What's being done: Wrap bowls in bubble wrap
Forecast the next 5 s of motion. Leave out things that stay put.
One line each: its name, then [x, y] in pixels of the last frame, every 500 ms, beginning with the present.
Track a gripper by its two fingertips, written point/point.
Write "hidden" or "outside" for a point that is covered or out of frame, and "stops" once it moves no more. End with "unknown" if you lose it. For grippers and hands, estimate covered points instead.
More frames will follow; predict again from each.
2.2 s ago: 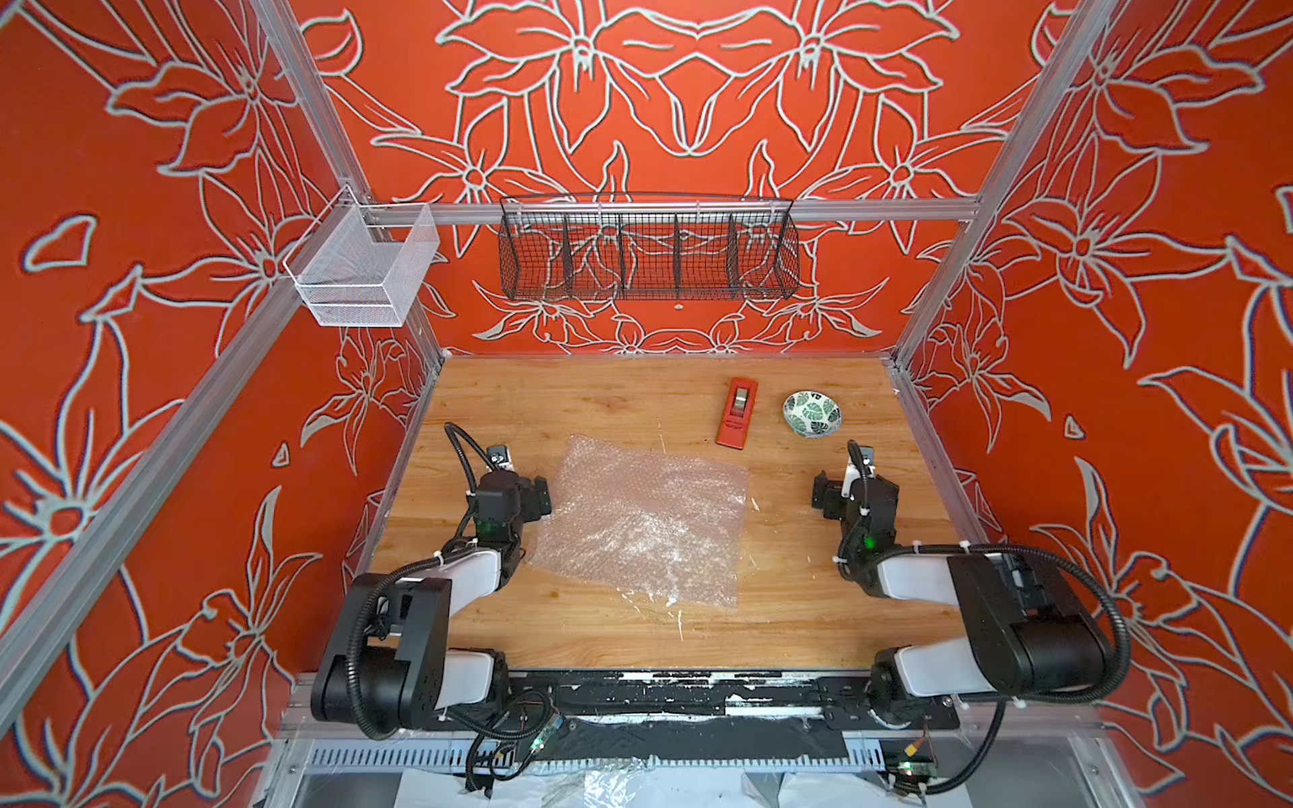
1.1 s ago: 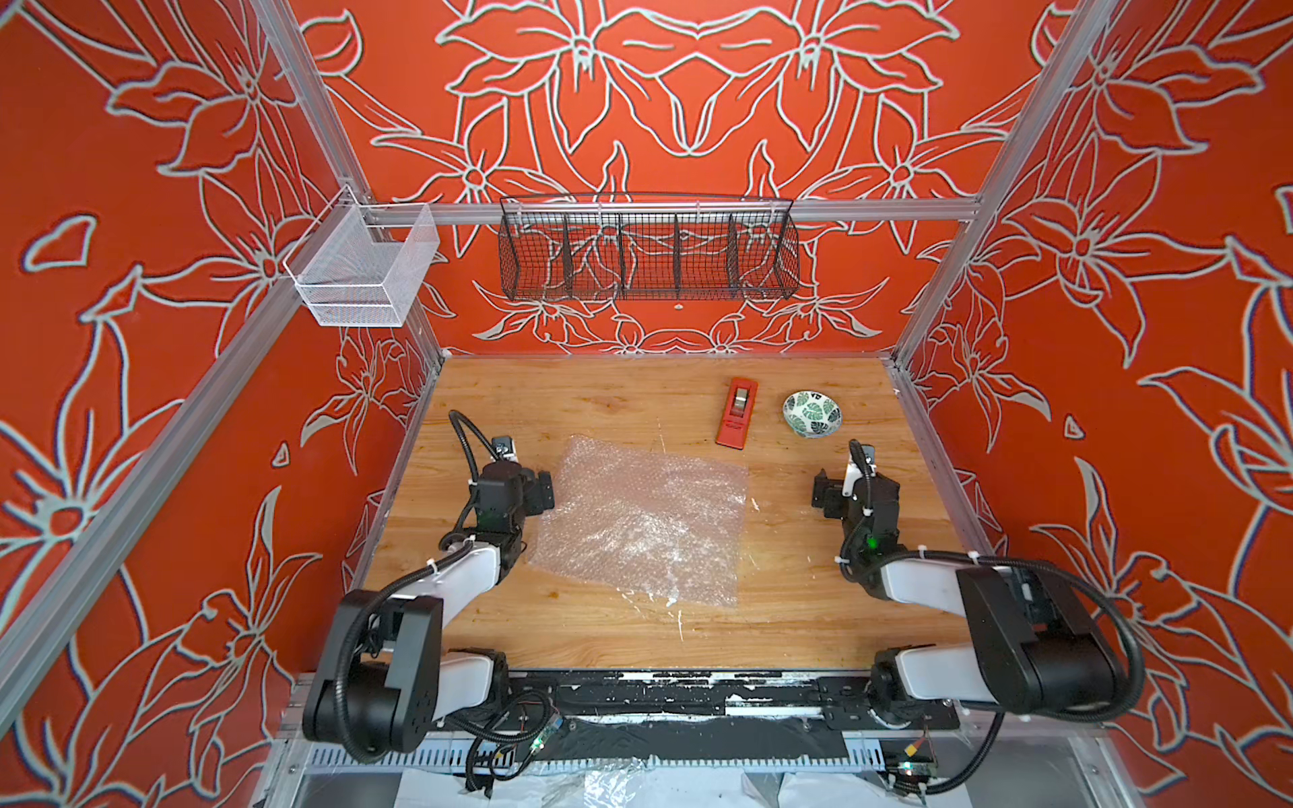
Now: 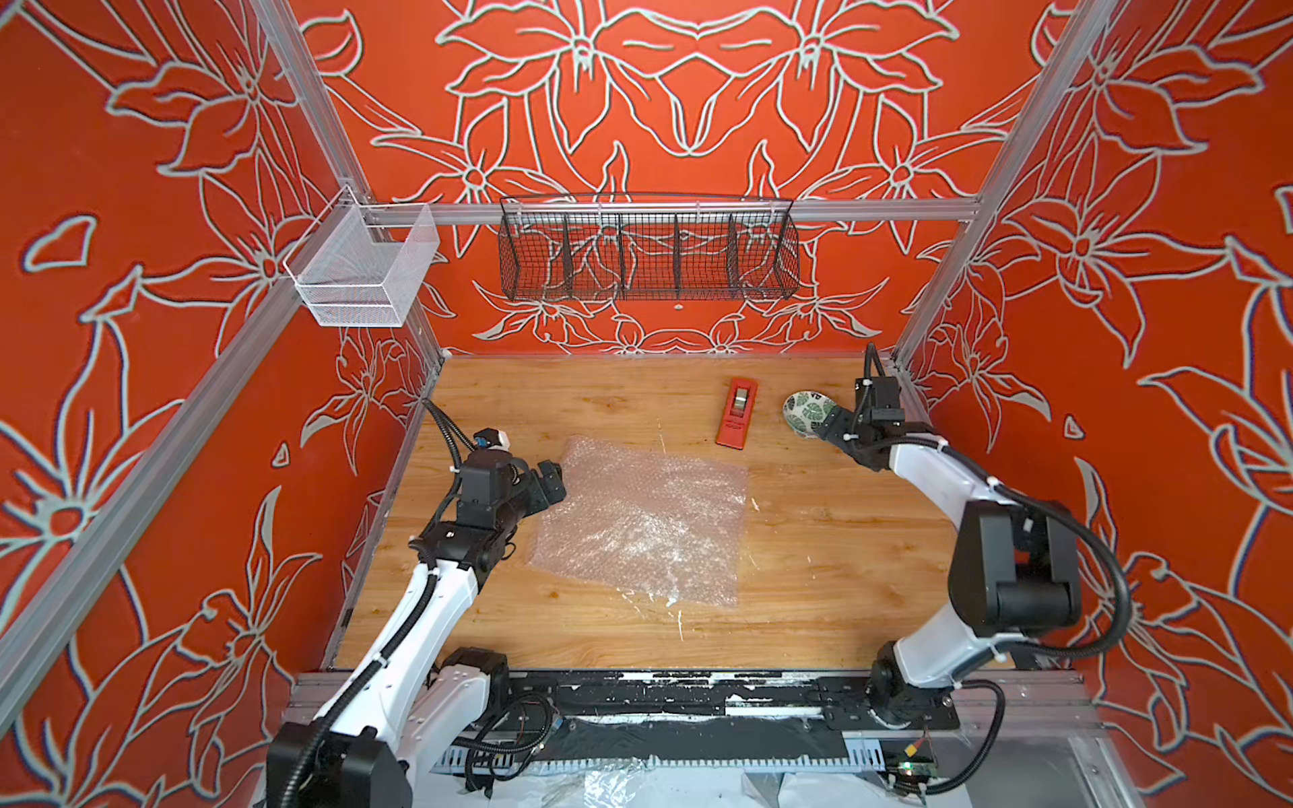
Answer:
green leaf-patterned bowl: [812, 414] [811, 414] [807, 417] [785, 431] [729, 466] [656, 506] [643, 503] stops
left gripper: [554, 465]/[564, 497] [552, 476]/[561, 507] [554, 478]/[564, 508] [554, 480]/[566, 510] [556, 483]/[568, 514] [552, 488]/[567, 518] [543, 499]/[559, 529] [542, 505]/[558, 535] [543, 506]/[559, 534] [547, 506]/[560, 534] [567, 496]/[574, 520]
right gripper: [830, 410]/[820, 434] [821, 406]/[812, 427] [815, 415]/[807, 430] [799, 430]/[792, 442] [751, 462]/[746, 475] [677, 494]/[674, 509] [661, 491]/[659, 507] [658, 490]/[655, 508] [671, 484]/[663, 506] [705, 481]/[693, 503] [720, 498]/[710, 520]

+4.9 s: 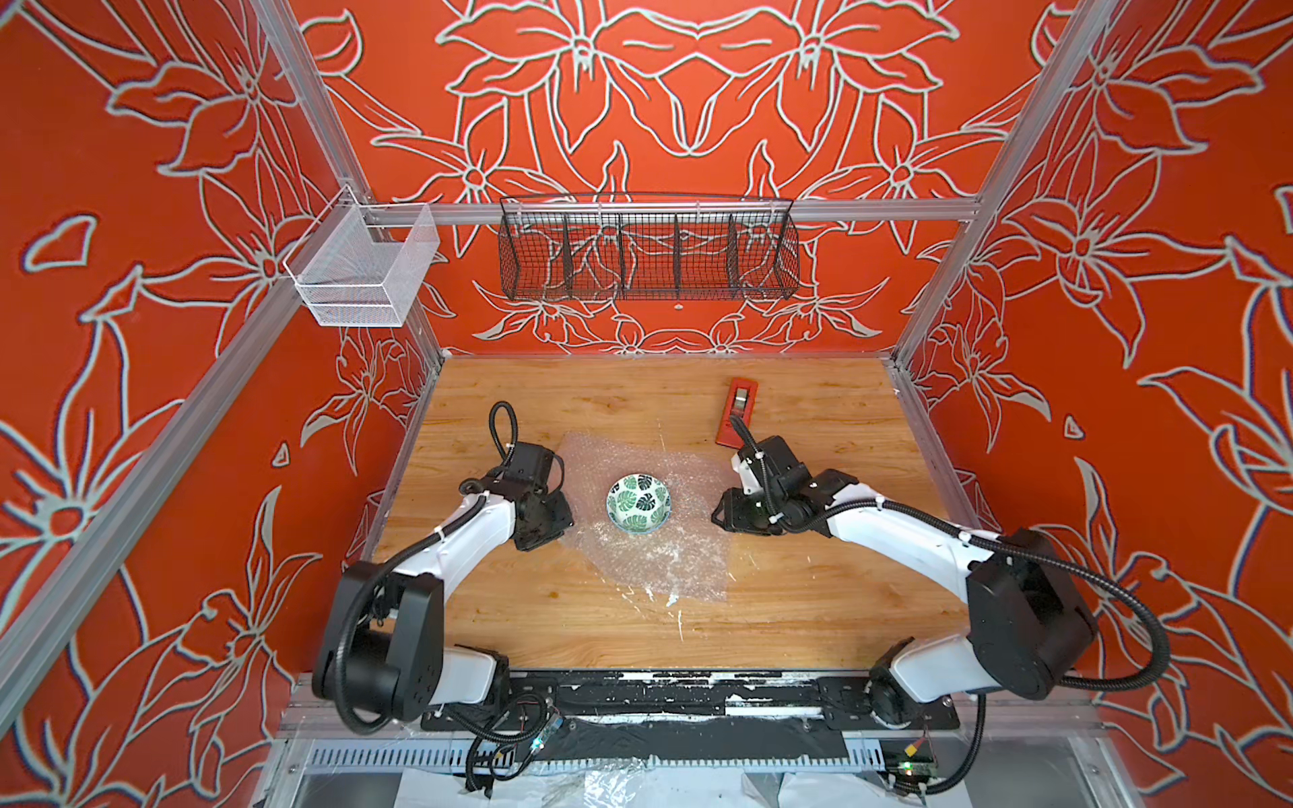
bubble wrap sheet: [642, 515] [654, 514] [668, 519] [671, 521] [673, 521] [673, 521] [671, 521] [665, 524] [658, 525] [652, 525] [646, 523]
left gripper: [564, 499]/[572, 523] [580, 490]/[586, 511] [625, 483]/[631, 496] [647, 495]/[651, 503] [655, 497]/[659, 505] [655, 497]/[659, 505] [655, 497]/[659, 505] [659, 490]/[663, 498] [661, 487]/[665, 495] [655, 494]/[659, 502] [646, 493]/[649, 503]
right gripper: [721, 499]/[711, 521] [720, 497]/[710, 517] [738, 499]/[728, 517] [744, 489]/[734, 507] [731, 475]/[721, 491] [725, 463]/[717, 475] [705, 473]/[701, 481] [689, 473]/[685, 481] [674, 474]/[670, 482] [659, 477]/[655, 484] [651, 483]/[646, 489]

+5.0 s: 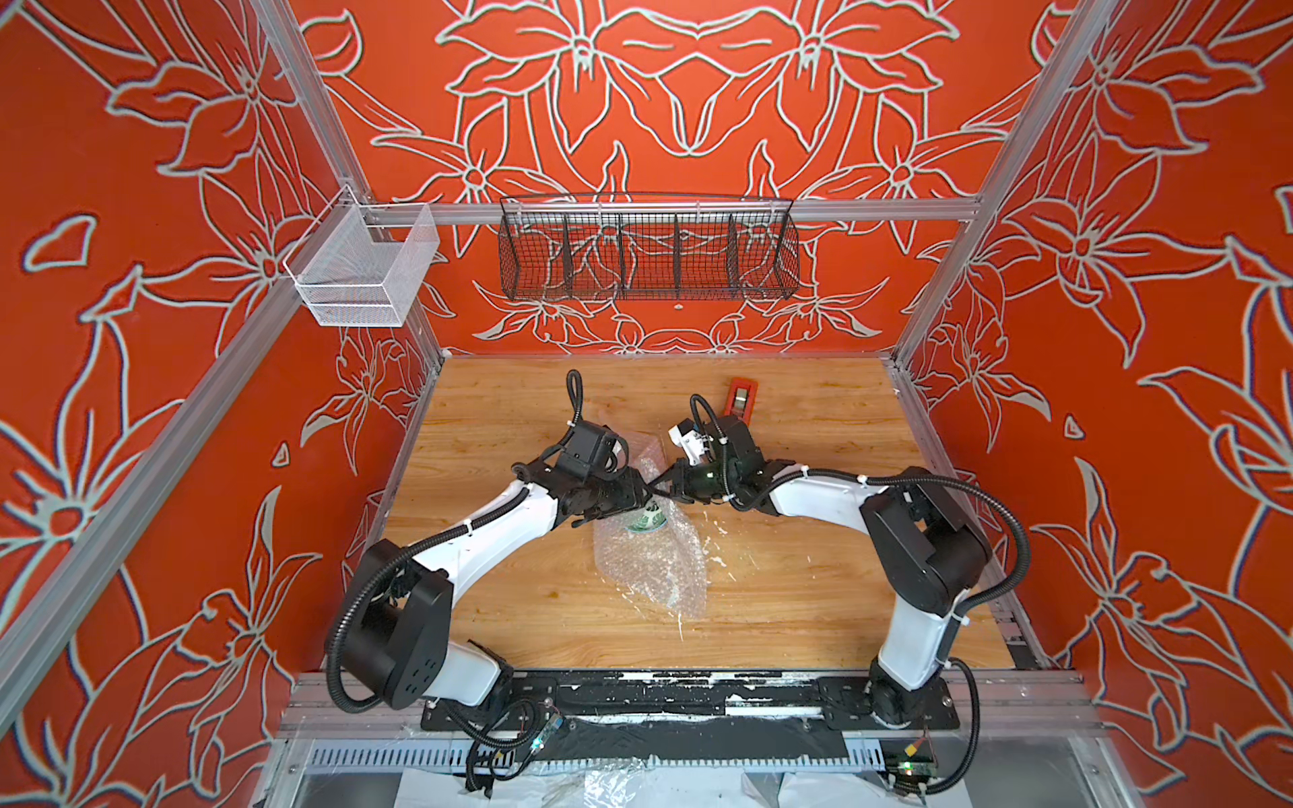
left gripper: [646, 493]/[649, 503] [609, 491]/[613, 510] [588, 492]/[593, 514] [602, 496]/[606, 512] [613, 501]/[615, 510] [627, 503]/[629, 513] [632, 503]/[632, 513] [637, 505]/[637, 515] [640, 505]/[640, 516] [635, 498]/[637, 512] [616, 489]/[622, 511]
right gripper: [651, 483]/[646, 489] [643, 485]/[640, 492] [642, 486]/[639, 494] [642, 487]/[640, 495] [642, 487]/[640, 495] [643, 486]/[641, 494] [648, 479]/[646, 487] [641, 486]/[639, 494] [636, 497]/[634, 506] [634, 504]/[634, 514] [630, 508]/[630, 518]

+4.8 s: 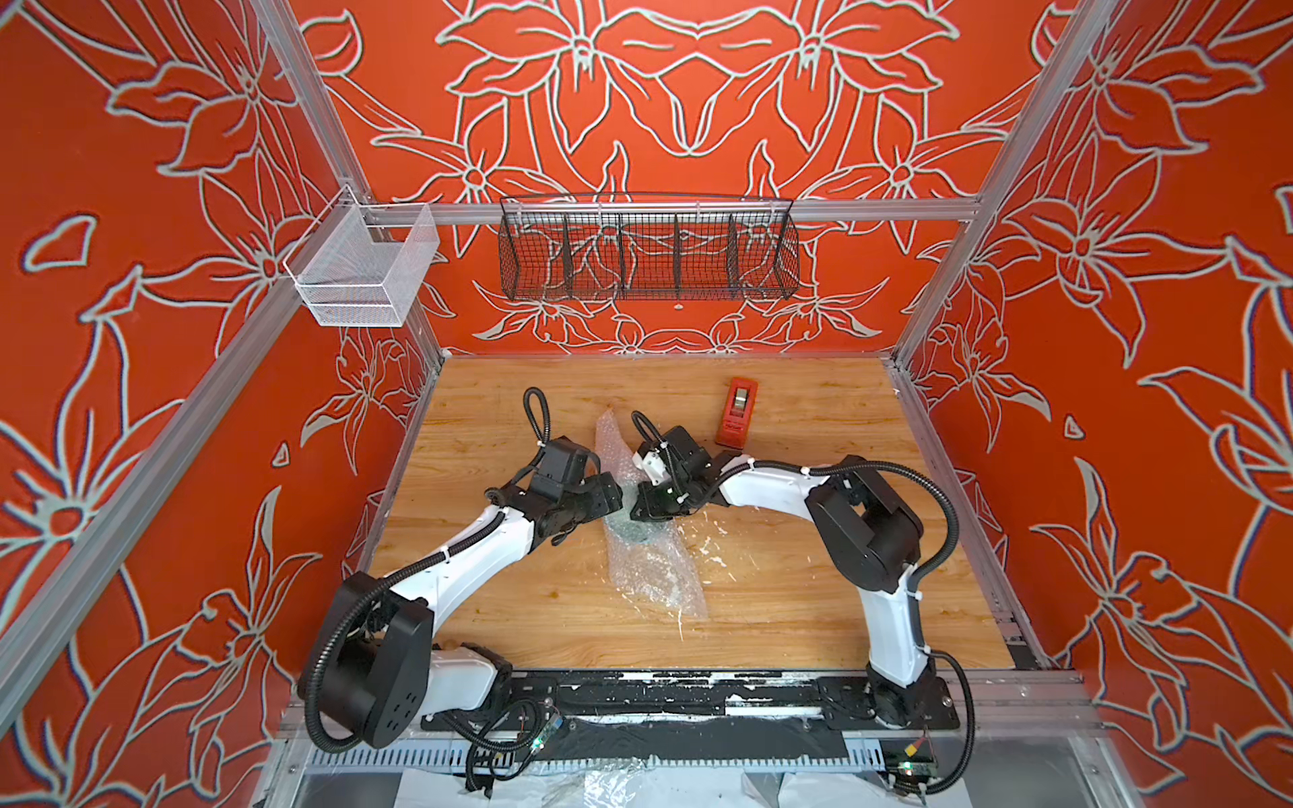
left gripper: [616, 485]/[620, 507] [616, 499]/[624, 519] [615, 494]/[623, 514] [614, 489]/[622, 509] [621, 496]/[625, 510] [622, 504]/[625, 516] [618, 508]/[620, 520] stops
right gripper: [630, 507]/[630, 517] [628, 509]/[628, 519] [626, 510]/[627, 520] [624, 511]/[626, 521] [627, 510]/[628, 520] [626, 503]/[626, 514] [654, 502]/[651, 518] [705, 522]/[712, 544] [718, 541]/[735, 566] [710, 551]/[731, 575] [705, 551]/[720, 570]

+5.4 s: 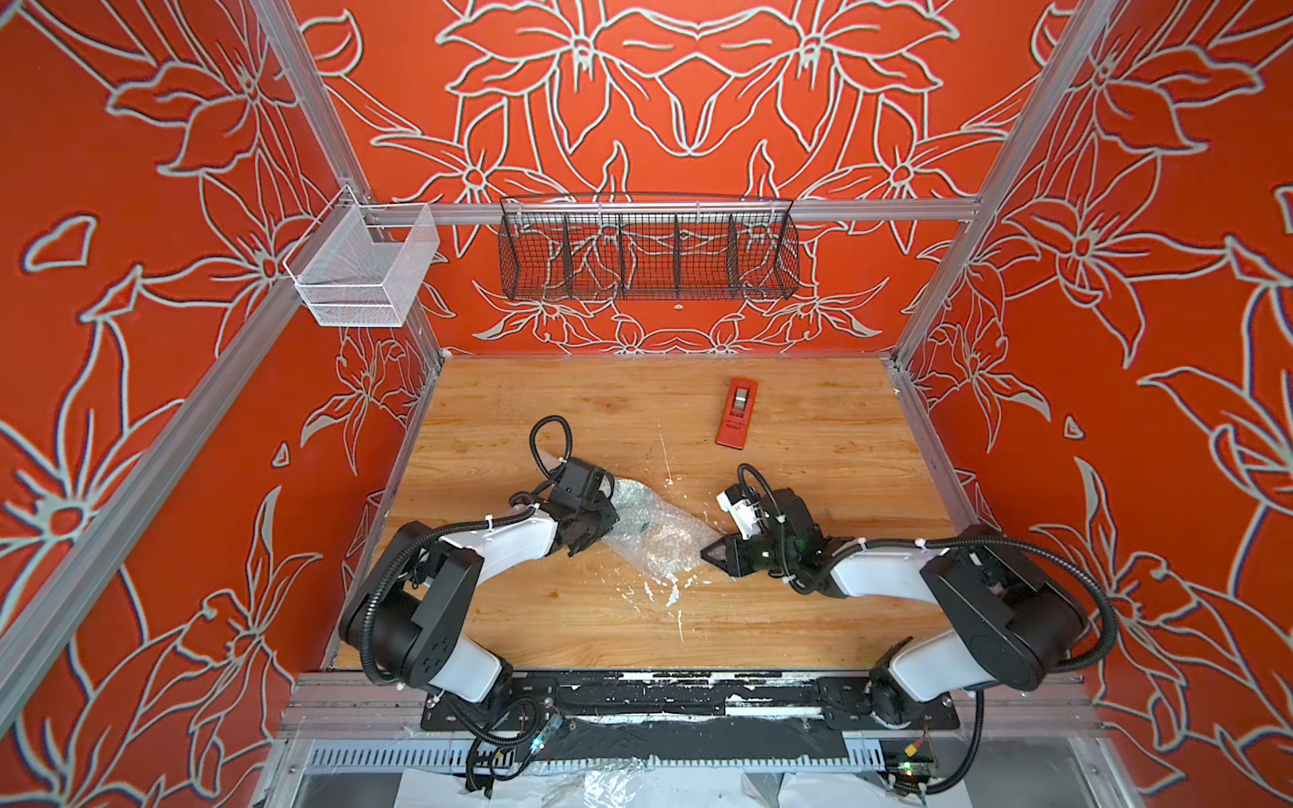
bubble wrap sheet: [638, 523] [631, 518] [619, 512] [608, 509] [599, 507] [591, 506] [586, 503] [586, 503] [580, 500] stops
left gripper: [612, 513]/[614, 523] [616, 514]/[618, 524] [617, 515]/[619, 525] [615, 515]/[617, 526] [611, 514]/[614, 530] [604, 524]/[611, 543] [602, 523]/[614, 547] [608, 525]/[618, 545] [597, 522]/[607, 541] [587, 519]/[597, 537] [582, 517]/[594, 538]
right gripper: [701, 551]/[711, 566] [672, 523]/[677, 531] [640, 507]/[643, 515] [618, 510]/[620, 518] [613, 512]/[616, 520] [607, 513]/[612, 522] [604, 513]/[610, 523] [602, 511]/[608, 521] stops

